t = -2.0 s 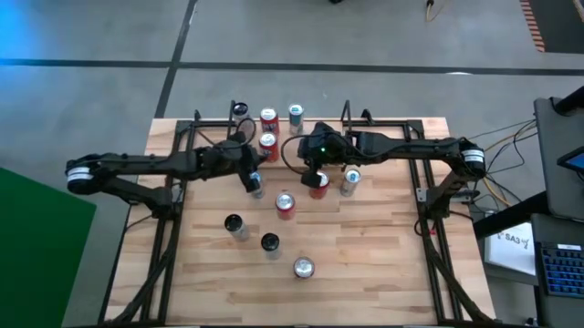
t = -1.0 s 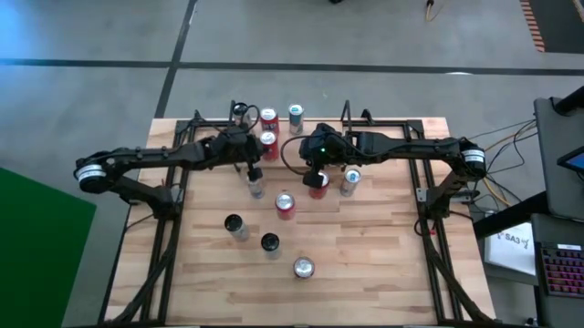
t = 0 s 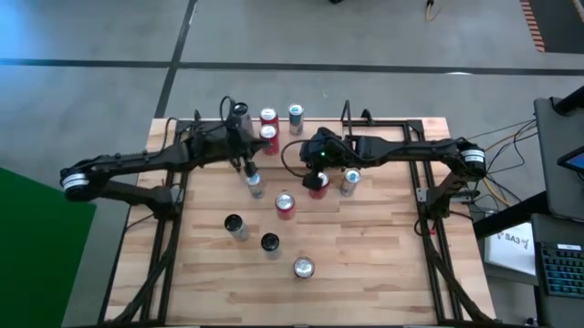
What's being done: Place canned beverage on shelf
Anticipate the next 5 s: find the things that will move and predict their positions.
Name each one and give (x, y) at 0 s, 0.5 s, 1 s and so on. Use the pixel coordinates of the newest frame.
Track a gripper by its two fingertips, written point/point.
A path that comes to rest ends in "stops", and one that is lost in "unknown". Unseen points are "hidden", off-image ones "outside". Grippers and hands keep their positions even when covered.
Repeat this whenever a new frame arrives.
robot's left gripper: (268, 143)/(268, 143) (253, 150)/(253, 150) (240, 148)/(240, 148) (239, 147)/(239, 147) (240, 147)/(240, 147) (241, 149)/(241, 149) (248, 156)/(248, 156) (256, 174)/(256, 174) (265, 192)/(265, 192) (270, 199)/(270, 199) (265, 199)/(265, 199)
robot's right gripper: (301, 160)/(301, 160) (281, 158)/(281, 158) (273, 148)/(273, 148) (273, 141)/(273, 141) (274, 138)/(274, 138) (276, 134)/(276, 134) (283, 137)/(283, 137) (306, 149)/(306, 149) (306, 168)/(306, 168) (299, 175)/(299, 175) (335, 169)/(335, 169)

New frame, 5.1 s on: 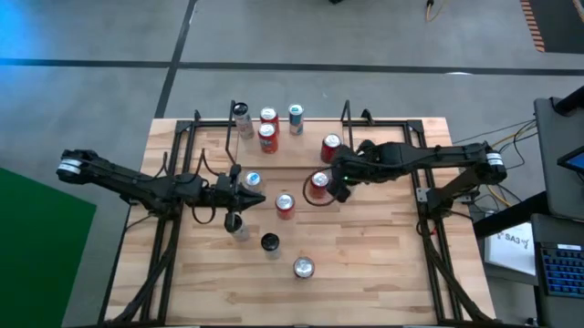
robot's left gripper: (265, 199)/(265, 199) (266, 189)/(266, 189) (265, 191)/(265, 191) (254, 169)/(254, 169) (248, 166)/(248, 166) (255, 166)/(255, 166) (261, 166)/(261, 166) (270, 168)/(270, 168) stops
robot's right gripper: (341, 171)/(341, 171) (358, 183)/(358, 183) (361, 178)/(361, 178) (359, 171)/(359, 171) (358, 168)/(358, 168) (346, 172)/(346, 172) (346, 164)/(346, 164) (346, 163)/(349, 158) (344, 168)/(350, 158) (345, 165)/(352, 156) (351, 180)/(355, 169)

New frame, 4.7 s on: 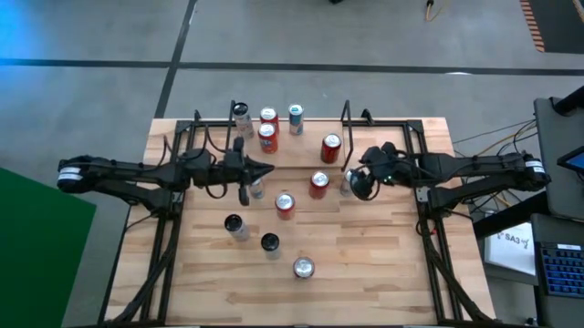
slim blue and silver can: (349, 182) (349, 182) (349, 182) (349, 182) (349, 182) (349, 182) (349, 182) (345, 184) (335, 186) (322, 188) (304, 190)
robot's left gripper: (274, 167)/(274, 167) (274, 165)/(274, 165) (274, 165)/(274, 165) (274, 166)/(274, 166) (274, 166)/(274, 166) (274, 167)/(274, 167) (273, 164)/(274, 169) (278, 164)/(278, 180) (291, 173)/(290, 189) (307, 176)/(305, 194) (311, 183)/(308, 203)
robot's right gripper: (351, 172)/(358, 163) (349, 182)/(353, 171) (348, 181)/(358, 163) (351, 183)/(361, 166) (346, 185)/(356, 168) (342, 181)/(349, 169) (344, 177)/(351, 166) (342, 183)/(346, 170) (336, 188)/(338, 173) (322, 192)/(323, 176) (300, 197)/(299, 181)

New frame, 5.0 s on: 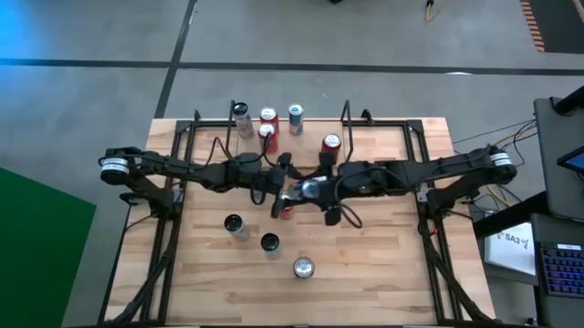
slim blue and silver can: (304, 190) (297, 194) (300, 187) (279, 183) (263, 180) (265, 182) (266, 182) (266, 181) (268, 179) (273, 173) (284, 147)
robot's left gripper: (311, 183)/(308, 203) (310, 188)/(308, 202) (308, 178)/(308, 192) (291, 170)/(294, 185) (273, 172)/(276, 187) (275, 173)/(279, 187) (276, 173)/(279, 188) (275, 173)/(279, 188) (275, 173)/(279, 190) (272, 166)/(277, 189) (256, 155)/(262, 179)
robot's right gripper: (300, 197)/(299, 181) (294, 200)/(292, 184) (294, 197)/(293, 175) (301, 190)/(301, 165) (285, 196)/(288, 172) (270, 198)/(273, 175) (267, 194)/(271, 171) (259, 189)/(264, 167) (258, 184)/(262, 169) (264, 173)/(269, 158) (275, 143)/(282, 131)

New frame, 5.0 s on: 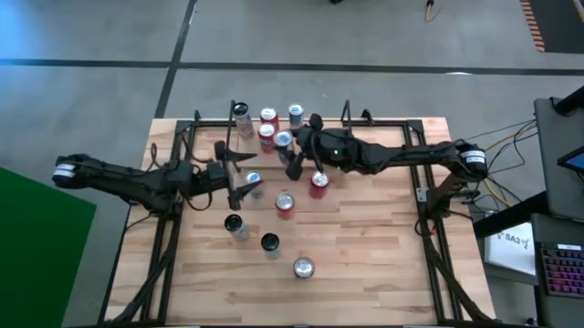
slim blue and silver can: (284, 147) (292, 141) (298, 144) (296, 148) (298, 145) (296, 143) (291, 145) (295, 143) (296, 142) (290, 144) (296, 146)
robot's left gripper: (256, 155)/(262, 179) (240, 153)/(246, 176) (236, 149)/(245, 171) (243, 150)/(251, 172) (244, 150)/(252, 171) (243, 149)/(251, 171) (243, 149)/(251, 171) (243, 149)/(252, 171) (243, 149)/(252, 171) (243, 150)/(252, 172) (236, 147)/(245, 169)
robot's right gripper: (275, 143)/(282, 131) (283, 136)/(290, 126) (291, 136)/(299, 126) (288, 141)/(295, 131) (289, 137)/(297, 128) (286, 131)/(295, 122) (282, 137)/(291, 128) (286, 136)/(295, 128) (288, 133)/(298, 126) (280, 134)/(290, 127) (288, 136)/(300, 130)

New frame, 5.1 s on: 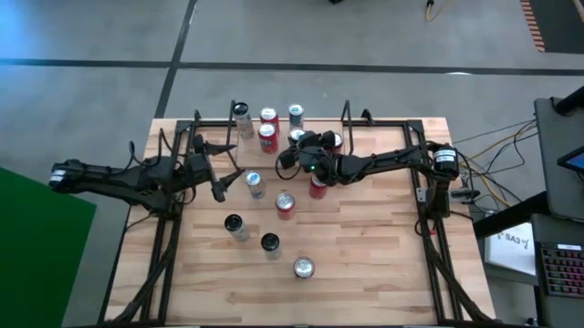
slim blue and silver can: (297, 146) (297, 145) (297, 145) (297, 144) (296, 145) (293, 147) (288, 147) (281, 163) (278, 171) stops
robot's left gripper: (236, 147)/(244, 169) (237, 147)/(245, 169) (238, 148)/(246, 170) (238, 148)/(247, 170) (239, 148)/(248, 171) (240, 148)/(249, 170) (244, 151)/(252, 173) (258, 165)/(261, 189) (268, 164)/(272, 187) (279, 165)/(284, 188) (282, 169)/(285, 184)
robot's right gripper: (290, 136)/(301, 131) (289, 135)/(301, 130) (290, 135)/(302, 130) (288, 135)/(300, 130) (288, 136)/(300, 131) (286, 136)/(298, 130) (281, 138)/(291, 129) (271, 166)/(275, 151) (271, 173)/(272, 157) stops

